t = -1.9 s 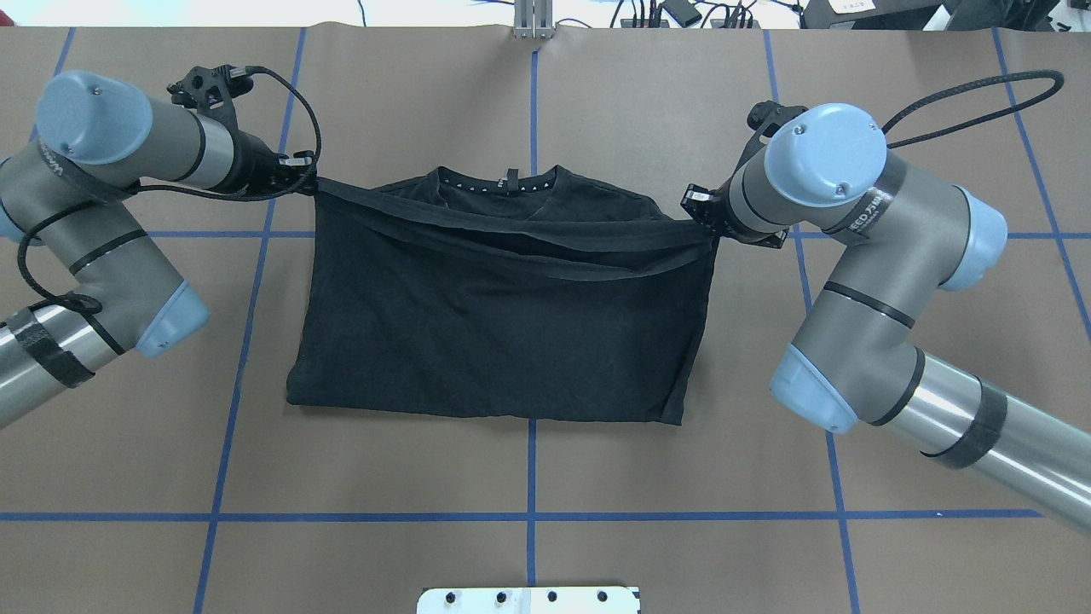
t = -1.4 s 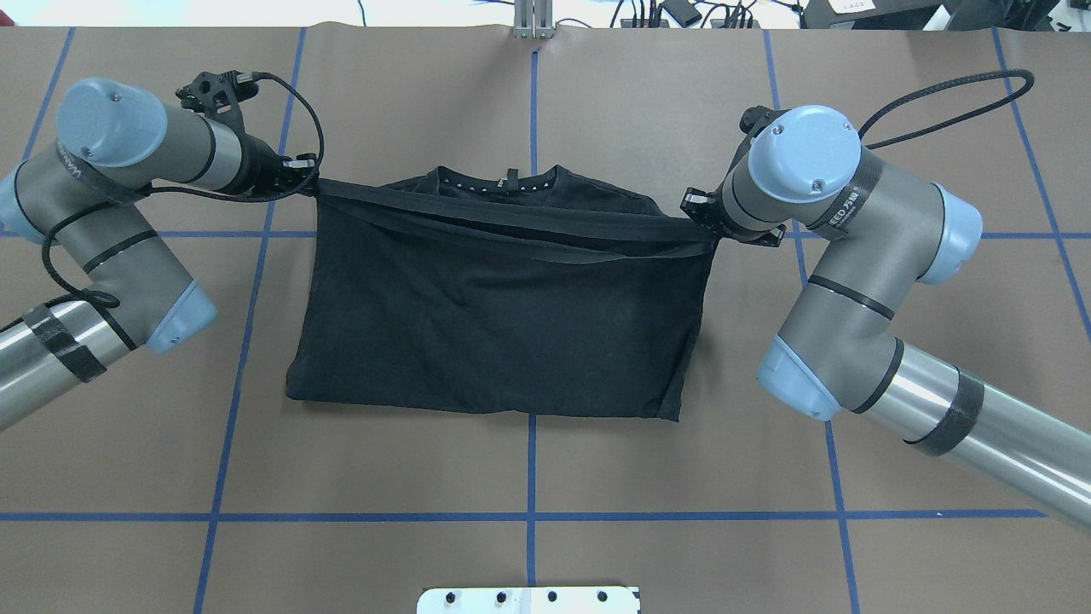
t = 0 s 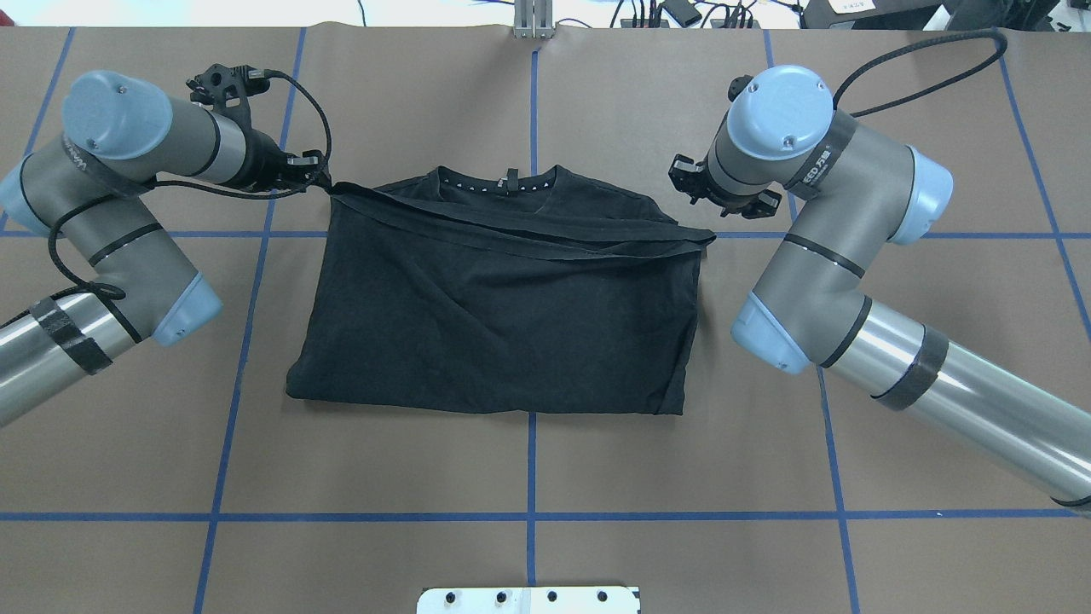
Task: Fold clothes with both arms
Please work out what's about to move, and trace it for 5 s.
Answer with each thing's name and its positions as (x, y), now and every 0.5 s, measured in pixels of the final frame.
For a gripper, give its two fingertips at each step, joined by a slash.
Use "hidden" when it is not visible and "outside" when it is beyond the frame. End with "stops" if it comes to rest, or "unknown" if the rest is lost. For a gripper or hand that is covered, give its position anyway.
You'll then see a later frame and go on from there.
black T-shirt: (505, 297) (505, 297) (505, 297) (505, 297) (505, 297) (505, 297) (505, 297) (505, 297) (502, 294) (490, 282) (469, 249)
robot's left gripper: (307, 185)/(329, 182) (274, 199)/(328, 195) (253, 270)/(305, 268) (277, 380)/(326, 379) (278, 397)/(327, 396) (286, 397)/(327, 396) (299, 398)/(321, 398) (300, 399)/(316, 399) (297, 384)/(299, 384) (281, 275)/(283, 275) (291, 137)/(293, 138)
robot's right gripper: (696, 200)/(723, 211) (685, 184)/(746, 205) (713, 211)/(778, 225) (723, 218)/(788, 231) stops

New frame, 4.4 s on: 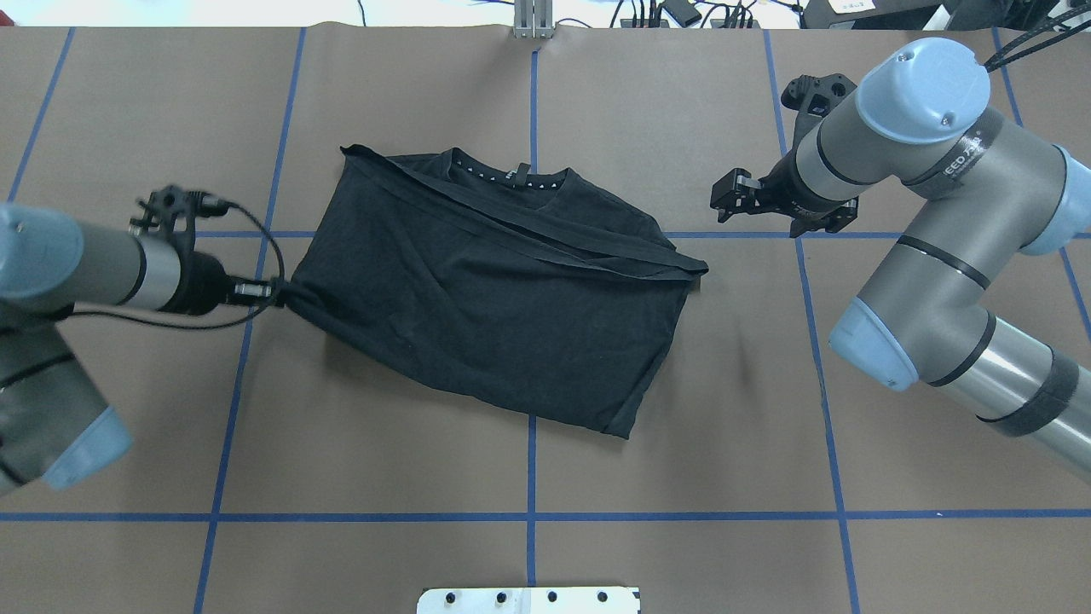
black T-shirt: (493, 287) (472, 254) (451, 221) (435, 196) stops
robot's left gripper: (281, 297)/(283, 297) (288, 149)/(291, 150) (289, 88)/(291, 89) (262, 48)/(288, 60) (236, 53)/(285, 77) (226, 77)/(275, 98) (222, 83)/(271, 104) stops
robot's right gripper: (723, 218)/(788, 232) (723, 218)/(789, 232) (723, 218)/(789, 232) (720, 217)/(785, 230) (683, 213)/(748, 225) (576, 216)/(641, 222) (509, 266)/(569, 254) (486, 302)/(532, 282) (497, 289)/(522, 277) (493, 285)/(514, 274) (498, 280)/(505, 276)

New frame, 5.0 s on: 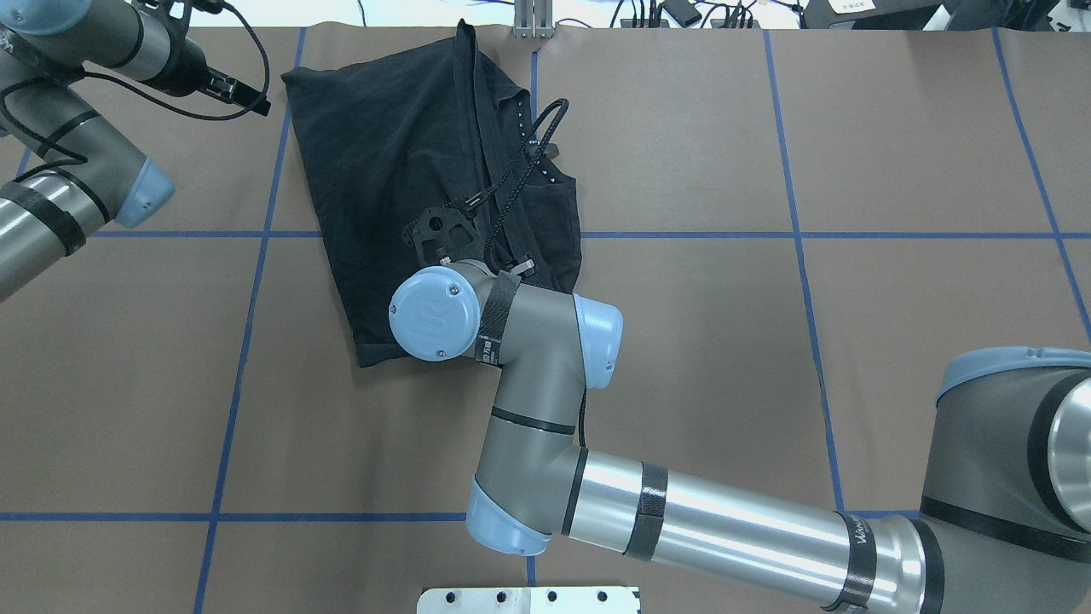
black T-shirt: (435, 196) (435, 196) (435, 196) (435, 196) (435, 196) (435, 196) (435, 196) (453, 210) stops
robot's left gripper: (218, 89)/(267, 110) (218, 89)/(267, 110) (218, 89)/(267, 110) (218, 90)/(266, 111) (218, 90)/(266, 111) (218, 90)/(266, 111) (219, 89)/(267, 110) (221, 88)/(270, 108) (225, 90)/(274, 109) (274, 119)/(323, 129) (326, 205)/(376, 202)
robot's right gripper: (497, 281)/(506, 276) (500, 281)/(505, 278) (500, 281)/(505, 278) (494, 286)/(509, 279) (496, 287)/(509, 280) (503, 280)/(504, 279) (538, 259)/(538, 259) (595, 286)/(595, 286) (588, 289)/(608, 284) (594, 238)/(656, 230) (619, 198)/(683, 196)

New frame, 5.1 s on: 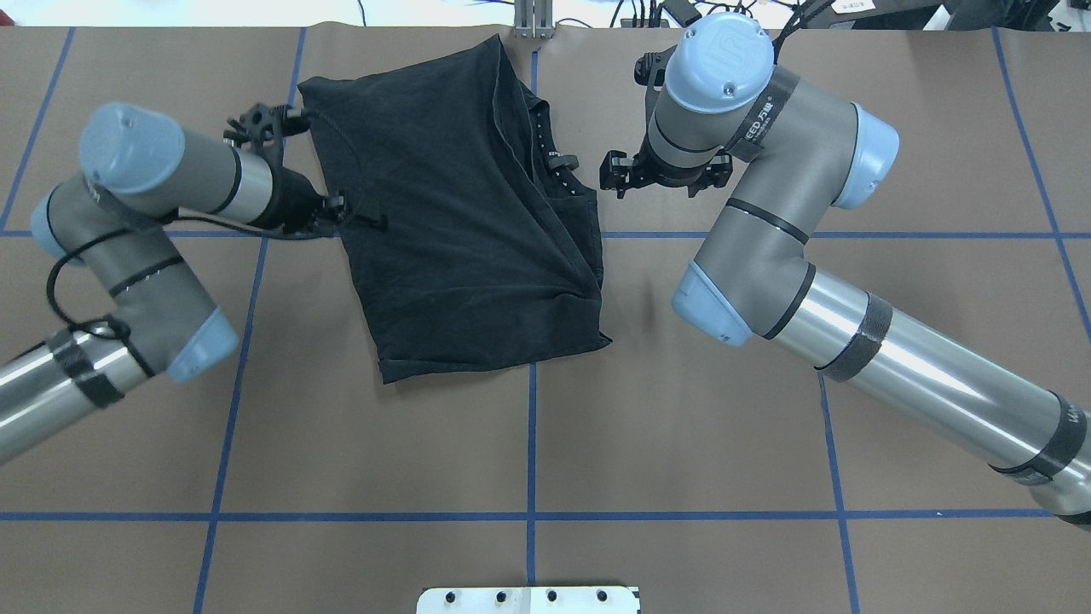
black T-shirt: (457, 213) (457, 213) (457, 213) (457, 213) (457, 213) (457, 213) (451, 225) (442, 241) (434, 258) stops
robot's left gripper: (336, 233)/(386, 228) (361, 329)/(411, 310) (375, 363)/(423, 338) (381, 376)/(427, 350) (392, 373)/(421, 357) (401, 370)/(415, 362) (396, 378)/(398, 377) (362, 407)/(364, 406) (359, 413)/(362, 413) stops
robot's right gripper: (622, 194)/(687, 193) (627, 188)/(692, 190) (627, 188)/(692, 190) (627, 188)/(692, 190) (627, 188)/(692, 190) (627, 189)/(692, 191) (610, 204)/(676, 210) (564, 279)/(629, 295) (547, 331)/(605, 353) (557, 314)/(610, 337) (545, 317)/(597, 339)

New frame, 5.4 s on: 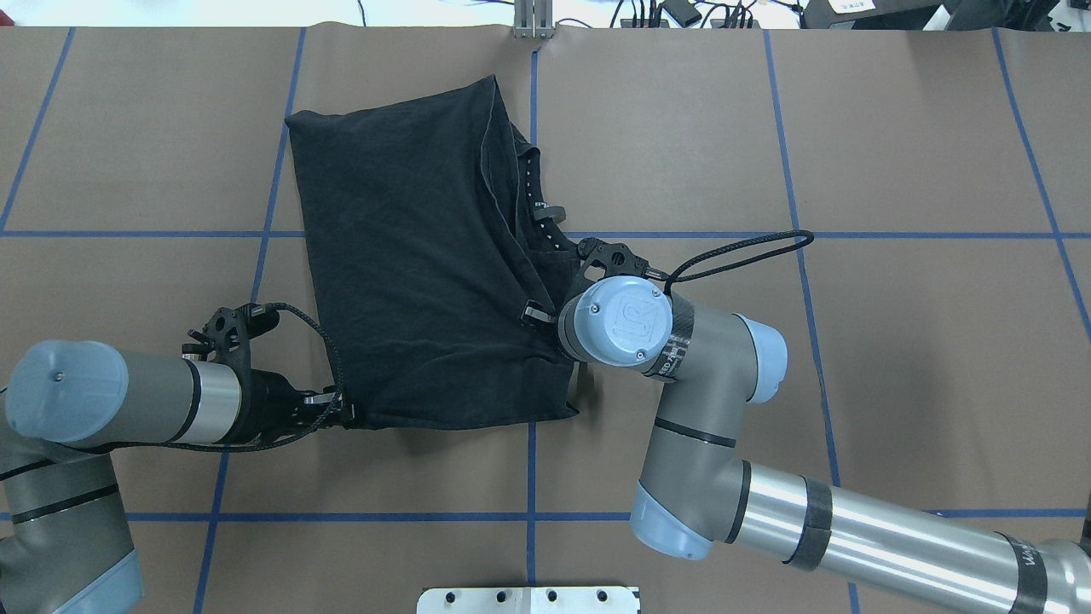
black T-shirt: (431, 263) (431, 263) (431, 263) (431, 263) (436, 271) (449, 295) (470, 322) (490, 349) (498, 330) (504, 311) (508, 302)
robot's left gripper: (361, 416)/(363, 415) (361, 416)/(363, 415) (361, 416)/(363, 415) (361, 416)/(363, 415) (362, 416)/(364, 415) (369, 438)/(372, 437) (356, 485)/(358, 484) (355, 464)/(358, 463) (379, 391)/(381, 390) (402, 341)/(404, 340) (402, 296)/(404, 295)
robot's right gripper: (539, 326)/(587, 346) (539, 332)/(584, 350) (542, 335)/(581, 350) (551, 339)/(570, 346) (557, 339)/(560, 340) (568, 393)/(572, 394) (577, 473)/(581, 474) (611, 421)/(615, 422) (619, 355)/(622, 357) (601, 306)/(604, 307) (605, 269)/(608, 270)

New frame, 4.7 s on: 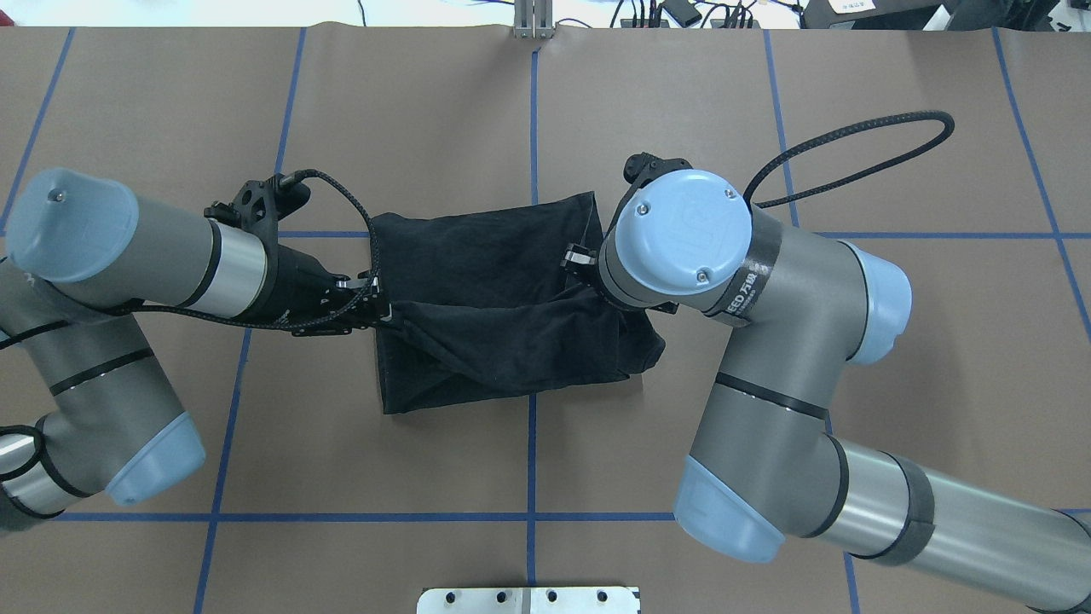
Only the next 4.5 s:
black T-shirt: (506, 305) (509, 299) (508, 292) (508, 285) stops
robot's left gripper: (399, 322)/(402, 321) (404, 284)/(406, 283) (398, 268)/(400, 267) (395, 256)/(398, 255) (364, 232)/(398, 224) (330, 211)/(384, 204) (325, 212)/(379, 206) stops
robot's right gripper: (606, 288)/(610, 290) (598, 256)/(601, 258) (594, 232)/(596, 233) (601, 223)/(604, 225) (580, 189)/(610, 201) (530, 198)/(592, 222) (496, 312)/(528, 318) (507, 317)/(507, 317) (515, 263)/(515, 263) (524, 166)/(524, 166)

